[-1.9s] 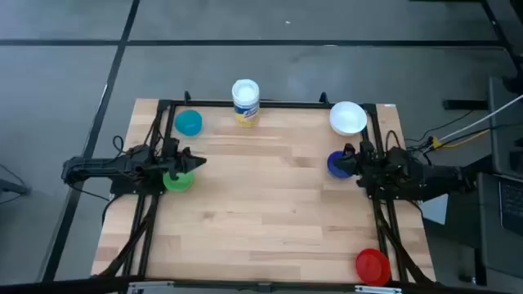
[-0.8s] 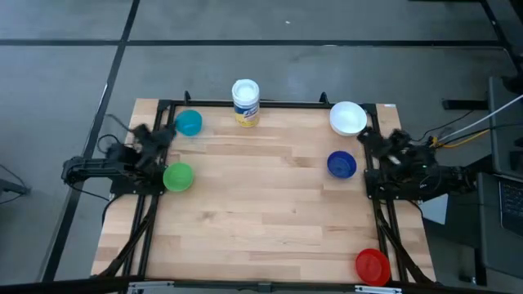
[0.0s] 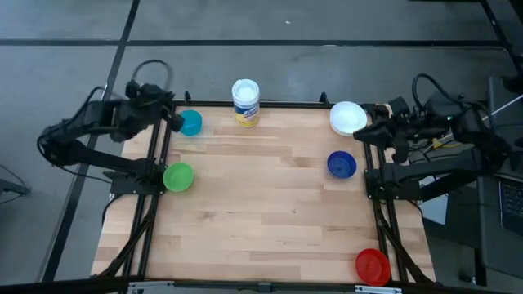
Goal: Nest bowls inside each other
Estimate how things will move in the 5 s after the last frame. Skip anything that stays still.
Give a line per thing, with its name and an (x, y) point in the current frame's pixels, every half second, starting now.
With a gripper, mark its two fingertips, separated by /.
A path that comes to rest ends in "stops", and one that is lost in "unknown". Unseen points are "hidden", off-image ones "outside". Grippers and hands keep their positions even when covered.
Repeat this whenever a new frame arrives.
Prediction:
teal bowl: (188, 123) (188, 123) (188, 123) (188, 123) (189, 122) (194, 121) (219, 105) (224, 68) (258, 60) (266, 62) (267, 56)
robot's left gripper: (170, 95)/(172, 96) (179, 121)/(183, 124) (195, 129)/(197, 131) (196, 126)/(198, 129) (196, 129)/(198, 131) (200, 130)/(200, 130) (215, 112)/(215, 112) (220, 65)/(220, 65) (252, 51)/(252, 51) (257, 52)/(257, 52) (258, 46)/(258, 46)
robot's right gripper: (353, 138)/(352, 135) (354, 136)/(352, 128) (357, 137)/(355, 128) (358, 134)/(355, 127) (354, 134)/(350, 127) (353, 134)/(350, 127) (334, 136)/(333, 128) (309, 105)/(316, 96) (298, 87)/(307, 79) (291, 80)/(301, 71) (275, 83)/(285, 74)

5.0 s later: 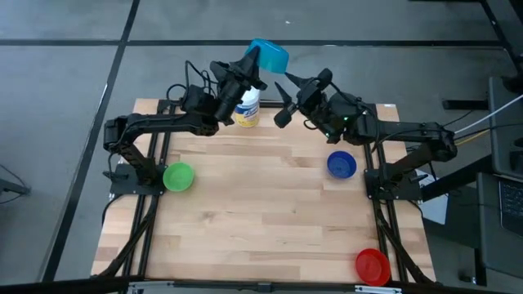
teal bowl: (267, 56) (267, 54) (267, 53) (269, 55) (268, 57) (254, 54) (248, 58) (268, 55) (321, 73) (337, 112) (338, 126)
robot's left gripper: (258, 46)/(258, 46) (257, 44)/(257, 44) (258, 45)/(258, 45) (261, 48)/(261, 48) (255, 47)/(252, 47) (239, 64)/(231, 69) (233, 73)/(220, 77) (247, 99)/(237, 103) (207, 79)/(209, 89) (194, 62)/(199, 75) (199, 62)/(204, 76)
robot's right gripper: (275, 83)/(285, 74) (277, 82)/(286, 74) (281, 78)/(290, 71) (278, 72)/(288, 65) (285, 57)/(286, 57) (270, 35)/(270, 35) (268, 42)/(268, 42) (268, 43)/(268, 43) (334, 71)/(334, 71) (351, 116)/(351, 116) (352, 130)/(352, 130)

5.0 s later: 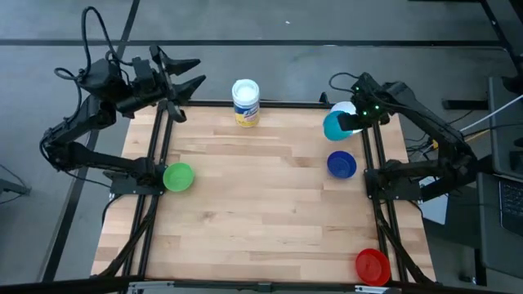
teal bowl: (338, 126) (348, 121) (348, 116) (347, 113) (347, 116) stops
dark blue bowl: (342, 165) (342, 165) (342, 165) (342, 165) (342, 165) (342, 165) (342, 165) (342, 165) (343, 149) (343, 125) (344, 119)
robot's left gripper: (199, 62)/(204, 76) (195, 64)/(199, 80) (194, 78)/(195, 96) (183, 81)/(183, 99) (172, 78)/(173, 97) (177, 83)/(178, 101) (179, 80)/(181, 97) (191, 81)/(193, 97) (191, 78)/(193, 94) (193, 81)/(195, 97) (193, 82)/(195, 98)
robot's right gripper: (352, 130)/(352, 130) (363, 125)/(363, 125) (362, 122)/(362, 122) (357, 121)/(357, 121) (353, 120)/(360, 123) (344, 137)/(352, 136) (334, 174)/(342, 170) (330, 177)/(337, 174) (324, 168)/(324, 168) (335, 125)/(335, 125) (338, 120)/(338, 120)

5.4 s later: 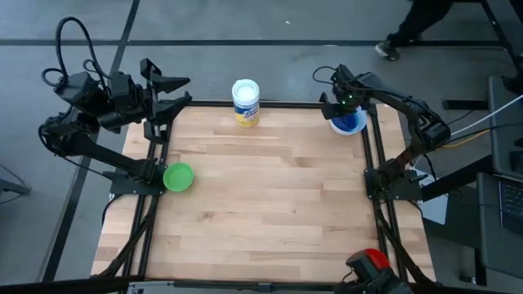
dark blue bowl: (345, 115) (345, 116) (345, 116) (344, 116) (346, 116) (346, 120) (347, 123) stops
robot's left gripper: (190, 81)/(192, 97) (191, 84)/(194, 100) (191, 86)/(192, 102) (189, 85)/(190, 101) (189, 84)/(190, 100) (188, 83)/(189, 99) (186, 89)/(187, 106) (185, 94)/(185, 110) (186, 99)/(187, 116) (184, 97)/(187, 115) (182, 92)/(185, 109)
robot's right gripper: (336, 116)/(341, 115) (338, 116)/(346, 113) (331, 116)/(337, 114) (333, 112)/(340, 111) (338, 123)/(341, 122) (336, 124)/(339, 123) (343, 129)/(348, 128) (330, 127)/(337, 126) (326, 130)/(335, 127) (366, 195)/(373, 190) (369, 252)/(370, 240)

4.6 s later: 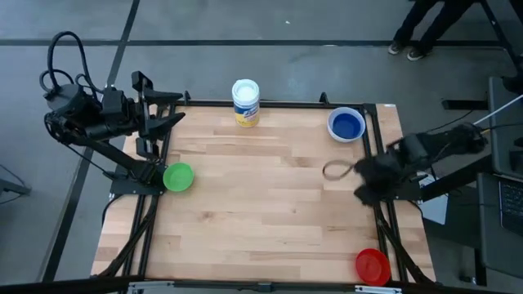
red bowl: (373, 267) (373, 267) (373, 267) (373, 267) (373, 267) (366, 262) (331, 211) (312, 153) (335, 122) (340, 114) (340, 112)
robot's left gripper: (183, 97)/(186, 114) (183, 93)/(186, 109) (220, 101)/(226, 117) (217, 108)/(223, 124) (216, 110)/(222, 125) (215, 111)/(221, 127) (200, 103)/(207, 119) (193, 98)/(200, 114) (188, 96)/(195, 113) (189, 103)/(194, 120) (185, 117)/(188, 136)
robot's right gripper: (364, 205)/(370, 199) (371, 262)/(371, 250) (367, 260)/(366, 250) (370, 264)/(369, 254) (363, 256)/(362, 246) (364, 250)/(364, 242) (317, 214)/(317, 214) (316, 140)/(316, 140) (351, 114)/(351, 114) stops

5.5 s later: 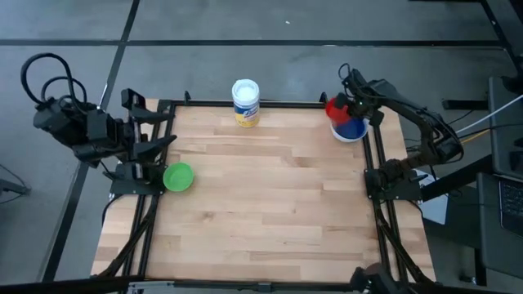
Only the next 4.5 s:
red bowl: (340, 110) (350, 111) (353, 120) (352, 123) (351, 125) (351, 125) hidden hidden hidden hidden
robot's left gripper: (175, 117)/(177, 136) (171, 115)/(173, 134) (166, 110)/(168, 129) (165, 110)/(167, 129) (162, 108)/(164, 127) (160, 89)/(167, 103) (178, 159)/(182, 166) (175, 178)/(180, 184) (184, 180)/(190, 186) (186, 181)/(191, 187)
robot's right gripper: (352, 117)/(352, 117) (360, 119)/(360, 119) (359, 135)/(360, 135) (359, 132)/(360, 134) (345, 110)/(349, 118) (280, 127)/(281, 127) (304, 137)/(299, 131) (317, 155)/(308, 145) (320, 151)/(310, 143) (316, 146)/(308, 138)

